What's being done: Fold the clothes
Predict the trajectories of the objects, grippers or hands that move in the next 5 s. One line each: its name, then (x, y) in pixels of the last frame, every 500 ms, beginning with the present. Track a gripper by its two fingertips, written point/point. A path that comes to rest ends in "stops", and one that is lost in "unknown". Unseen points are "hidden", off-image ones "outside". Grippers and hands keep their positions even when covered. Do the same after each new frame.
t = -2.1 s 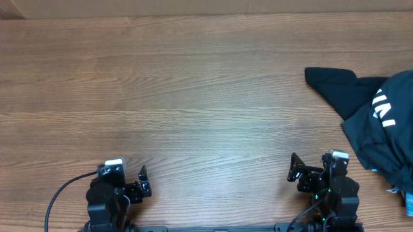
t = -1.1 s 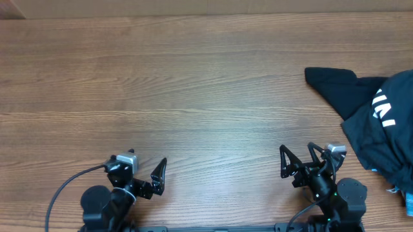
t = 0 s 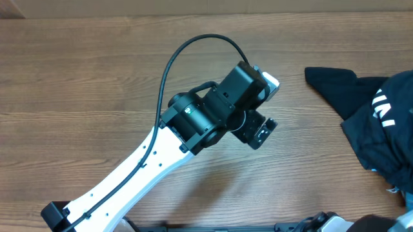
dark teal T-shirt: (390, 131) (390, 131) (391, 130) (391, 130) (391, 130) (355, 119) (277, 142) (267, 146) (244, 127) (240, 124) (240, 124)
robot's left gripper: (237, 101)/(268, 126) (187, 84)/(221, 104) (176, 79)/(211, 96) (178, 82)/(212, 99) (177, 83)/(211, 101) (142, 79)/(184, 95) (85, 90)/(138, 96) (100, 84)/(149, 92) (104, 82)/(152, 90) (103, 104)/(150, 106) (119, 136)/(157, 126)
robot's right gripper: outside outside (408, 165)/outside (408, 152)/outside (399, 158)/(399, 158) (293, 104)/(293, 104) (180, 113)/(180, 113) (283, 124)/(283, 124) (236, 98)/(236, 98) (263, 91)/(270, 92) (247, 183)/(260, 182)

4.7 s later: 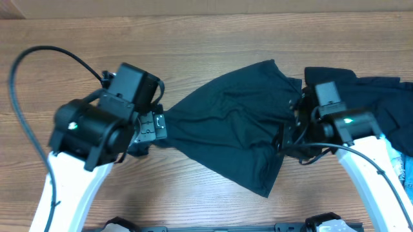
dark teal T-shirt: (240, 124) (240, 124) (240, 124) (238, 118) (234, 110) (227, 111) (214, 117) (201, 123) (191, 127) (190, 124) (199, 117)
robot's left gripper: (109, 126)/(152, 119) (108, 135)/(146, 123) (115, 132)/(152, 123) (118, 134)/(154, 125) (130, 139)/(163, 130) (140, 127)/(146, 127) (89, 96)/(89, 96) outside outside (53, 19)/(54, 19) (109, 25)/(133, 26)
robot's right gripper: (274, 142)/(287, 145) (249, 194)/(262, 194) (254, 189)/(265, 193) (256, 163)/(256, 163) (290, 112)/(290, 112) (289, 112)/(290, 112) (317, 99)/(317, 99) (359, 93)/(359, 93) (411, 98)/(411, 99) (295, 48)/(295, 48) (271, 30)/(295, 36)

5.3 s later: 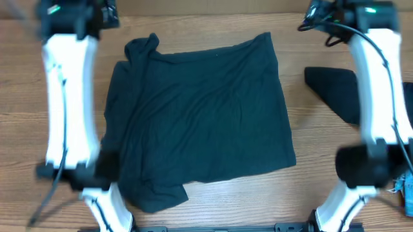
dark teal T-shirt: (197, 117) (197, 117) (194, 116) (188, 115) (192, 111) (196, 104) (200, 98) stops
robot's left gripper: (55, 16)/(99, 12) (112, 67)/(112, 66) (99, 82)/(99, 82) (82, 42)/(95, 36) (79, 13)/(114, 7) (149, 94)/(150, 94) (141, 66)/(141, 66) (85, 30)/(108, 23) (134, 144)/(155, 138) (172, 163)/(185, 158) (135, 182)/(138, 180)
robot's right gripper: (314, 14)/(346, 26) (306, 67)/(306, 67) (301, 79)/(301, 80) (265, 92)/(265, 92) (300, 91)/(303, 93) (285, 75)/(294, 79) (286, 80)/(292, 82) (284, 83)/(297, 88) (300, 99)/(321, 108) (299, 103)/(320, 112) (297, 108)/(318, 116)

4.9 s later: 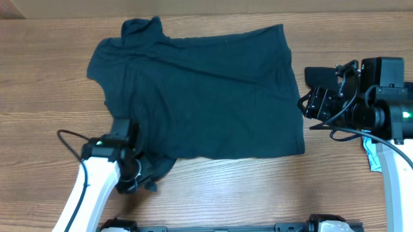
dark teal T-shirt: (199, 97) (199, 97) (198, 99) (198, 99) (198, 99) (198, 99) (196, 94) (193, 81) (192, 78) stops
robot's left gripper: (147, 181)/(148, 181) (112, 158)/(113, 157) (106, 166)/(114, 158) (140, 166)/(160, 164) (143, 182)/(160, 175) (144, 182)/(144, 182) (135, 155)/(135, 155) (122, 101)/(122, 101) (122, 94)/(122, 94) (106, 95)/(121, 89) (131, 142)/(147, 130)
robot's right gripper: (299, 104)/(321, 112) (284, 131)/(304, 142) (282, 146)/(293, 156) (290, 149)/(290, 149) (290, 149)/(290, 149) (290, 149)/(290, 149) (282, 134)/(282, 134) (280, 99)/(280, 99) (288, 84)/(288, 84) (287, 75)/(299, 91) (285, 113)/(305, 129)

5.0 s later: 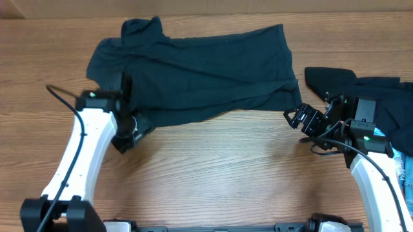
dark teal T-shirt: (191, 76) (191, 76) (186, 83) (183, 89) (187, 91) (186, 95) stops
robot's left gripper: (131, 142)/(147, 130) (126, 154)/(140, 135) (94, 158)/(94, 158) (96, 158)/(96, 158) (77, 151)/(83, 142) (73, 133)/(80, 125) (70, 129)/(79, 119) (70, 129)/(79, 119) (70, 130)/(80, 120) (98, 123)/(113, 116) (128, 99)/(131, 97)
robot's right gripper: (285, 113)/(305, 129) (284, 114)/(304, 129) (279, 119)/(300, 133) (280, 127)/(280, 127) (300, 129)/(306, 134) (273, 116)/(274, 117) (281, 106)/(286, 110) (279, 111)/(279, 111) (286, 87)/(294, 94) (272, 114)/(281, 121) (272, 113)/(281, 121)

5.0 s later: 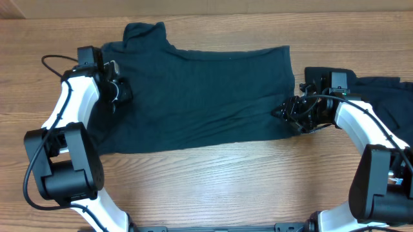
dark teal T-shirt: (186, 95) (186, 95) (186, 95) (186, 95) (187, 98) (191, 108) (195, 116) stops
robot's left gripper: (128, 99)/(131, 97) (100, 41)/(126, 32) (126, 58)/(149, 50) (116, 117)/(135, 107) (124, 149)/(146, 136) (144, 150)/(144, 150) (133, 175)/(133, 175) (116, 55)/(139, 47) (135, 47)/(149, 44) (135, 37)/(135, 37) (137, 42)/(137, 42)
robot's right gripper: (272, 113)/(281, 121) (282, 51)/(296, 59) (273, 50)/(282, 60) (296, 97)/(311, 111) (281, 129)/(281, 129) (281, 139)/(281, 139) (306, 147)/(306, 147) (284, 92)/(293, 98) (283, 99)/(293, 105) (288, 89)/(299, 95) (283, 57)/(290, 67)

